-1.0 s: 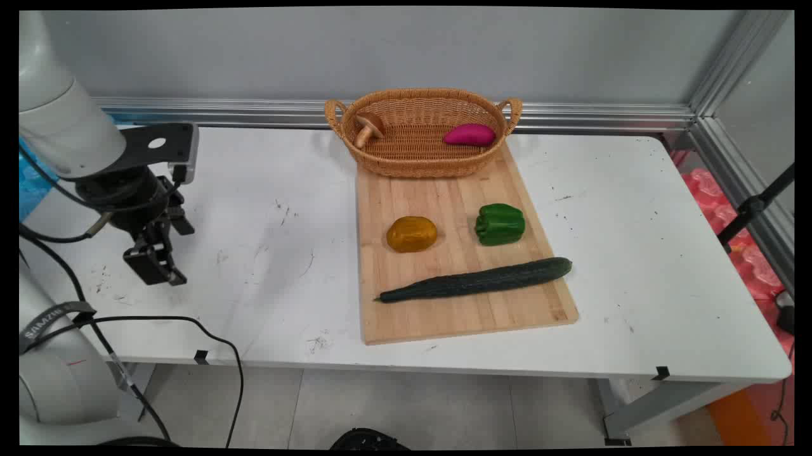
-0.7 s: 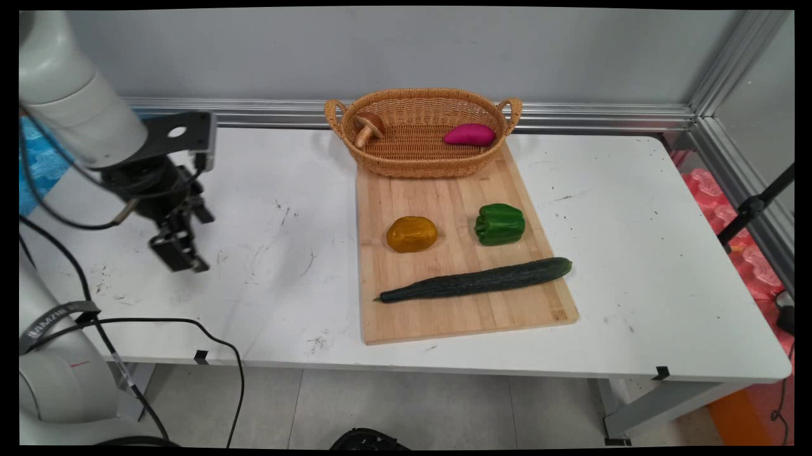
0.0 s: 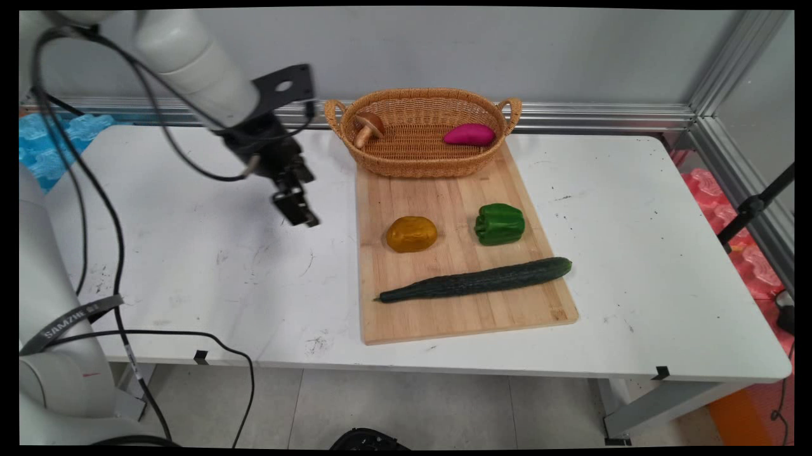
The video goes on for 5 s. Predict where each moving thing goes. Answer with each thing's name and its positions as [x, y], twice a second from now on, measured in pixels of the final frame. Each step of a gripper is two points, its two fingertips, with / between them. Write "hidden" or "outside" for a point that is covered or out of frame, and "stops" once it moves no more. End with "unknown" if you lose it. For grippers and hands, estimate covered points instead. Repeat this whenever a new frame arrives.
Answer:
yellow potato: [412, 234] [412, 234] [412, 234] [412, 234] [415, 233] [425, 208] [440, 151] [444, 122] [445, 122] [449, 134] [452, 146]
black robot gripper: [313, 223]/[310, 179] [378, 225]/[369, 181] [407, 237]/[396, 193] [419, 247]/[408, 206] [421, 243]/[415, 218] [433, 218]/[426, 194] [449, 161]/[440, 138] [452, 130]/[444, 109] [454, 130]/[445, 108] [457, 142]/[448, 118] [459, 153]/[450, 129]

